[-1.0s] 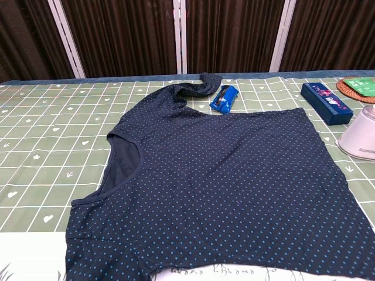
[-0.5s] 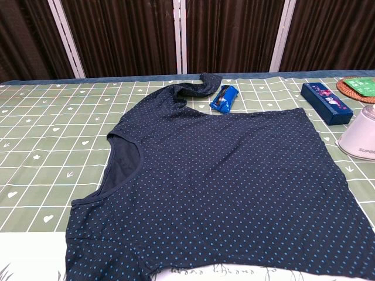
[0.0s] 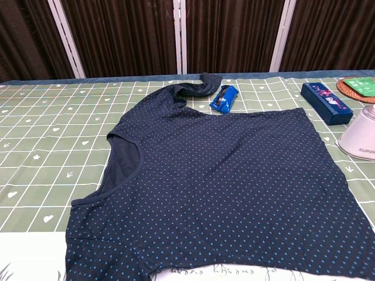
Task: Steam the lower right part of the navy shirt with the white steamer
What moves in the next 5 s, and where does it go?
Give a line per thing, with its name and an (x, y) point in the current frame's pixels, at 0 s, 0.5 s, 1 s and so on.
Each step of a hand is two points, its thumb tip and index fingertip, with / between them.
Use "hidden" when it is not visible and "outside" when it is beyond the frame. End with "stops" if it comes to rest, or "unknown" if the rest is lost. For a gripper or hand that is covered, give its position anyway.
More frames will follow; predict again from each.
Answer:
white handheld steamer: (373, 133) (373, 133) (373, 133) (374, 134) (372, 129) (372, 100) (319, 110) (252, 179) (250, 205) (270, 201) (294, 196)
five-fingered robot hand: outside outside outside outside outside outside (347, 110)/(335, 87) (281, 164)/(254, 148) (278, 188)/(250, 176) (298, 187)/(271, 173) (323, 184)/(295, 169)

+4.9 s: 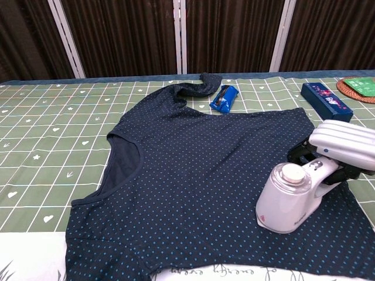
white handheld steamer: (295, 193) (287, 208) (272, 226) (307, 196) (316, 190) (311, 198) (294, 217) (307, 204) (326, 169) (341, 108) (368, 119)
five-fingered robot hand: (323, 182)/(296, 166) (319, 194)/(288, 179) (306, 209)/(272, 194) (335, 185)/(307, 168) (343, 180)/(316, 162) (340, 187)/(310, 169) (326, 201)/(292, 185) (337, 191)/(306, 175) (357, 161)/(331, 141) (371, 109)/(355, 84) outside

